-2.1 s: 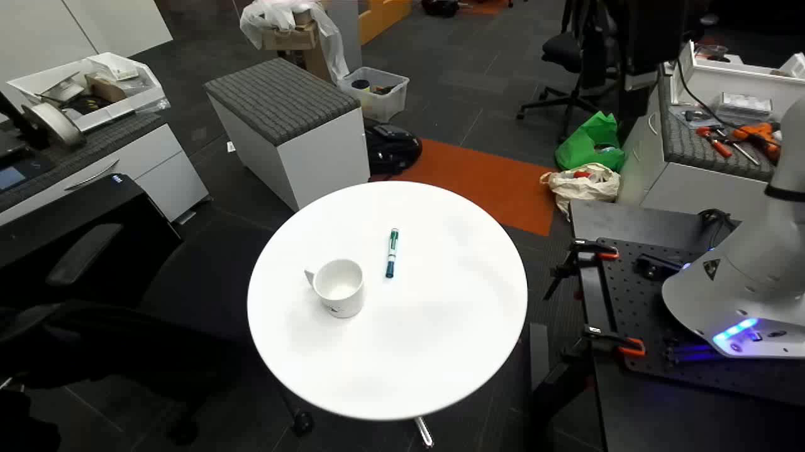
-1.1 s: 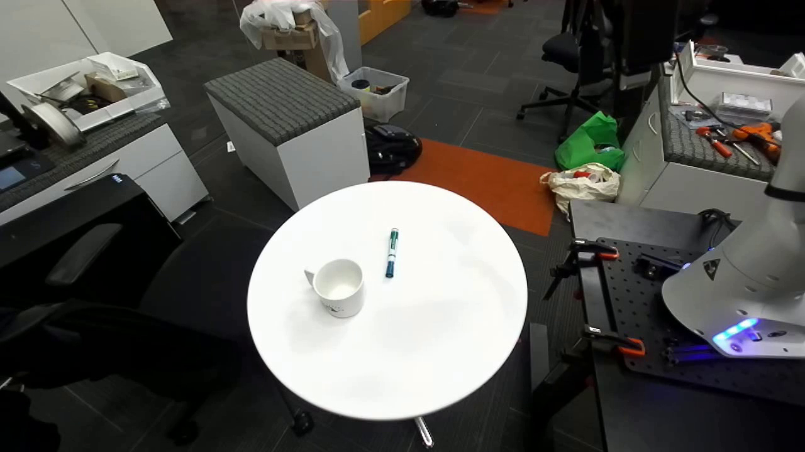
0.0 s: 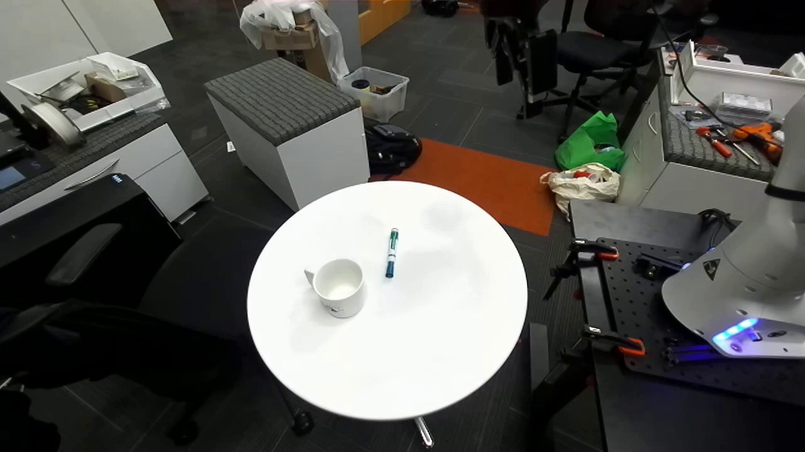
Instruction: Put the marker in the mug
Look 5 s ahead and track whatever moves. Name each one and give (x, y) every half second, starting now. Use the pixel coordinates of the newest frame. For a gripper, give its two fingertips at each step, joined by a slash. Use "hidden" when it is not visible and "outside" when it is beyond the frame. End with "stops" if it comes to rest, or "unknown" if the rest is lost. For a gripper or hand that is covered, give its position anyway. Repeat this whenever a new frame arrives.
gripper: (503, 84)/(530, 114) (477, 108)/(512, 130) (467, 130)/(507, 144) (467, 130)/(507, 145) (449, 134)/(490, 148) (427, 148)/(468, 160) (408, 171)/(448, 183) (395, 191)/(434, 201) (387, 200)/(424, 209) (379, 219)/(415, 229) (367, 227)/(401, 241)

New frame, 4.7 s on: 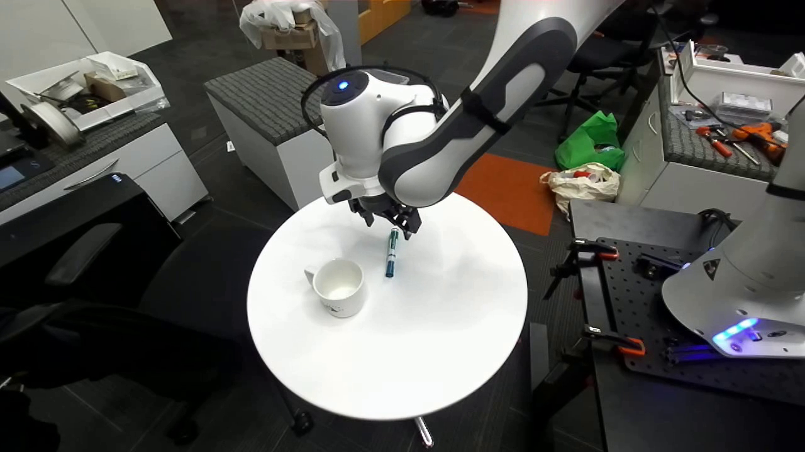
green and white marker: (392, 254) (392, 254) (392, 254) (392, 254) (392, 254) (391, 256) (391, 255) (380, 241) (370, 220) (364, 213) (360, 223)
gripper: (372, 224)/(407, 235) (369, 228)/(401, 243) (376, 231)/(407, 247) (382, 236)/(412, 251) (385, 240)/(412, 253) (394, 246)/(403, 250) (395, 246)/(401, 249) (388, 234)/(394, 238) (376, 212)/(382, 217) (372, 202)/(378, 207) (365, 209)/(373, 214)

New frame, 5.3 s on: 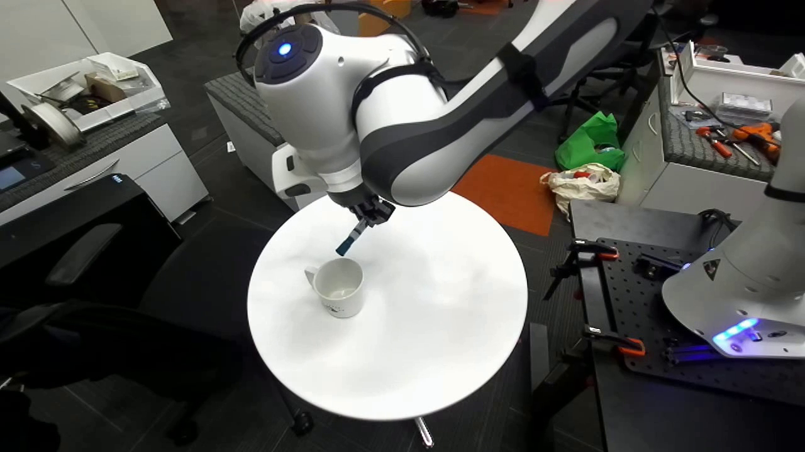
green and white marker: (357, 231) hidden hidden hidden hidden (348, 239) (348, 247) (345, 261) (343, 272) stops
gripper: (363, 218)/(371, 222) (361, 238)/(370, 242) (353, 221)/(363, 224) (348, 225)/(358, 227) (343, 228)/(352, 230) (345, 233)/(354, 235) (346, 241)/(355, 243) (343, 254)/(354, 256) (325, 254)/(359, 262) (316, 232)/(358, 244) (303, 182)/(346, 203)

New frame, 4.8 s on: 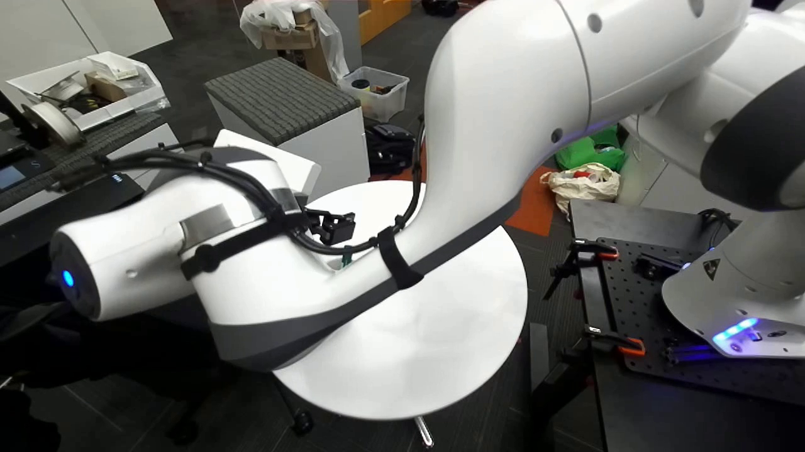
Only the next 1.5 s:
gripper: (307, 203)/(350, 219) (303, 160)/(341, 187) (328, 104)/(360, 132) (349, 80)/(381, 107)

